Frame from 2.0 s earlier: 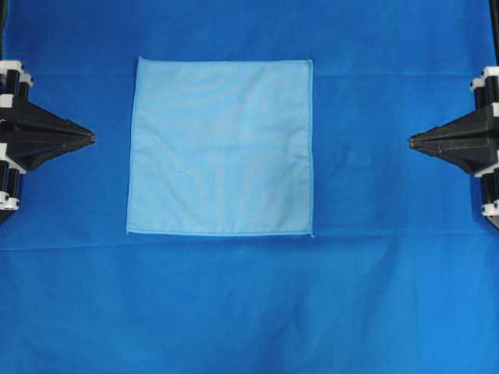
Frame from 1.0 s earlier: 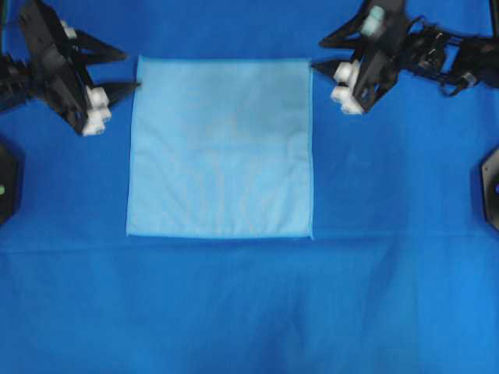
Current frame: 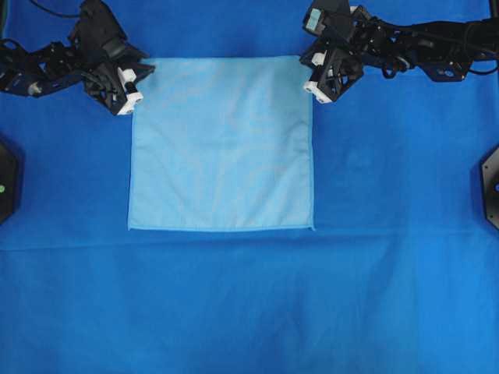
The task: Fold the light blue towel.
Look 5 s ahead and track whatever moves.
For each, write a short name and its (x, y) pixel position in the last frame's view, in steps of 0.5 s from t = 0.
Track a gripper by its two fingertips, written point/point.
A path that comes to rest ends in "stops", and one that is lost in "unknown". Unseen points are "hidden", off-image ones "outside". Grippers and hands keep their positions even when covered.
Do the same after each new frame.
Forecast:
light blue towel: (222, 144) (221, 143) (219, 139) (220, 161) (219, 177) (218, 184) (220, 185) (222, 186) (222, 186) (222, 185) (223, 181)
robot's left gripper: (142, 58)/(151, 72) (145, 61)/(148, 66) (141, 60)/(144, 65) (149, 124)/(150, 131) (149, 196)/(149, 203) (146, 217)/(145, 224) (153, 196)/(145, 245) (151, 143)/(152, 188) (142, 127)/(149, 167) (137, 141)/(139, 153) (139, 143)/(140, 149)
robot's right gripper: (300, 63)/(307, 52) (300, 58)/(307, 47) (296, 61)/(303, 49) (295, 125)/(300, 112) (301, 194)/(304, 180) (303, 213)/(306, 199) (298, 228)/(305, 182) (295, 159)/(308, 118) (293, 157)/(306, 119) (295, 151)/(304, 127) (299, 145)/(303, 132)

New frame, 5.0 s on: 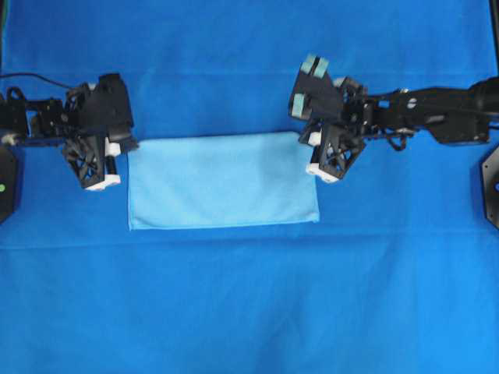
light blue towel: (223, 181) (232, 161) (237, 135) (252, 123) (269, 113) (276, 111) (317, 120) (334, 133) (308, 138) (295, 138) (288, 137)
robot's left gripper: (139, 143)/(140, 149) (148, 117)/(149, 123) (135, 102)/(137, 109) (162, 145)/(162, 153) (248, 204)/(247, 212) (283, 213)/(281, 221) (331, 222)/(330, 230) (357, 230)/(356, 237) (278, 228)/(277, 235) (265, 227)/(264, 233) (268, 208)/(260, 258)
robot's right gripper: (299, 145)/(303, 132) (316, 124)/(321, 109) (332, 110)/(337, 94) (331, 74)/(338, 59) (303, 17)/(311, 2) (276, 4)/outside (321, 17)/(329, 2) (350, 36)/(358, 21) (286, 44)/(292, 30) (276, 46)/(282, 32) (273, 52)/(285, 26)

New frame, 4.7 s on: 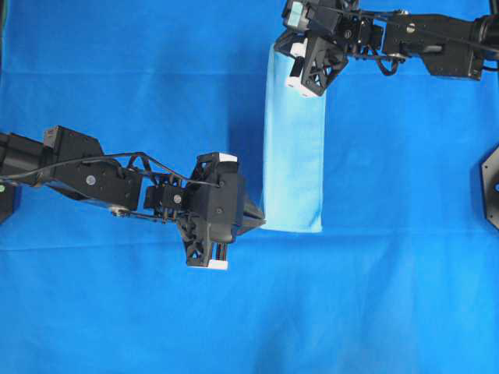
light blue towel: (295, 139) (283, 136) (279, 136) (279, 136) (279, 136) (279, 136) (279, 136) (278, 134) (278, 132) (280, 124) (281, 129)
robot's left gripper: (265, 225)/(264, 234) (269, 206)/(261, 258) (264, 184)/(258, 238) (198, 91)/(205, 146) (183, 86)/(191, 140) (209, 61)/(221, 112) (242, 32)/(260, 73) (238, 22)/(258, 58) (250, 46)/(252, 52) (250, 33)/(253, 39) (252, 52)/(254, 59)
robot's right gripper: (274, 48)/(280, 34) (269, 64)/(287, 21) (287, 75)/(304, 29) (353, 109)/(369, 59) (360, 120)/(374, 71) (344, 95)/(363, 49) (319, 80)/(338, 40) (307, 77)/(326, 40) (314, 66)/(322, 53) (316, 53)/(324, 39) (315, 62)/(322, 48)

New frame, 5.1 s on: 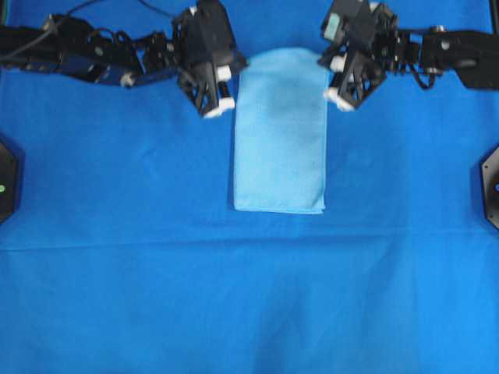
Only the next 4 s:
light blue towel: (281, 131) (280, 153) (280, 166) stops
robot's left gripper: (253, 62)/(255, 69) (245, 141)/(245, 148) (244, 186)/(243, 194) (246, 180)/(244, 208) (247, 177)/(244, 209) (221, 154)/(218, 191) (136, 127)/(133, 169) (77, 128)/(75, 167) (75, 131)/(72, 170)
robot's right gripper: (315, 70)/(322, 55) (321, 136)/(326, 119) (324, 170)/(328, 153) (315, 187)/(322, 159) (309, 198)/(318, 156) (336, 179)/(346, 128) (414, 150)/(424, 95) (439, 157)/(446, 105) (437, 158)/(444, 106)

